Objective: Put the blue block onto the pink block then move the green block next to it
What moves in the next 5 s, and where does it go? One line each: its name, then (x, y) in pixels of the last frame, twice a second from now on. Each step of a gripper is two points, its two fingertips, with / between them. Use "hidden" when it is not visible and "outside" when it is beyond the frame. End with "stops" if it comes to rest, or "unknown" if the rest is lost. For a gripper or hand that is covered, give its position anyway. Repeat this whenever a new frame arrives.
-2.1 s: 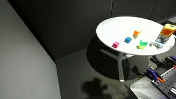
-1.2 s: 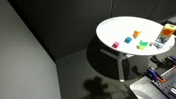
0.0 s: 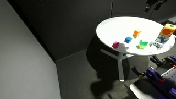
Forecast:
gripper: (156, 11)/(147, 13) (155, 12)/(146, 15) (154, 12)/(146, 14) (153, 16)/(145, 19) (147, 25)/(140, 27) (143, 29)/(136, 31) (138, 29)/(132, 31) (136, 31)/(130, 33) (136, 33)/(130, 36) (134, 35)/(129, 38) (133, 36)/(128, 39)

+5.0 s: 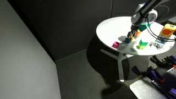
blue block: (128, 40) (128, 40) (128, 40) (127, 40) (127, 38) (126, 35) (124, 34) (123, 35) (121, 38) (120, 40) (118, 40)
gripper: (133, 36)/(128, 39) (132, 37)/(127, 40) (131, 38)/(127, 40) (130, 38)/(127, 40) (130, 36)/(127, 38) (129, 33)/(126, 35) (127, 32)/(124, 34) (125, 32)/(122, 35) (123, 35)/(121, 38) (122, 37)/(120, 39) (120, 37)/(118, 40)

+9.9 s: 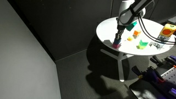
gripper: (120, 38)/(117, 40) (119, 39)/(117, 41) (119, 37)/(115, 41) (121, 34)/(117, 38) (127, 33)/(122, 36) (133, 34)/(127, 37) (137, 37)/(130, 39) (138, 37)/(130, 39) (138, 37)/(130, 39) (139, 36)/(131, 38) (144, 36)/(135, 37)

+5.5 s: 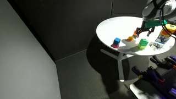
green block: (144, 42) (144, 42) (144, 42) (144, 42) (144, 42) (144, 42) (143, 41) (140, 39) (136, 37) (133, 37) (130, 39)
gripper: (147, 36)/(138, 37) (150, 38)/(140, 39) (150, 39)/(141, 40) (151, 40)/(141, 40) (151, 41)/(141, 41) (148, 42)/(142, 42) (147, 41)/(142, 41) (143, 39)/(138, 39) (139, 37)/(135, 38) (135, 36)/(131, 38) (133, 38)/(129, 39)

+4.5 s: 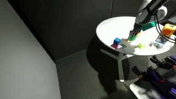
green block: (132, 37) (130, 39) (128, 40) (128, 40) (127, 39) (126, 38) (126, 38) (125, 38) (124, 38) (122, 39) (121, 40)
gripper: (135, 36)/(131, 38) (133, 38)/(129, 39) (131, 39)/(127, 40) (131, 39)/(127, 40) (130, 38)/(125, 39) (129, 38)/(124, 38) (128, 37)/(124, 38) (127, 37)/(123, 37) (126, 38)/(122, 38) (125, 39)/(120, 39) (124, 39)/(119, 39)

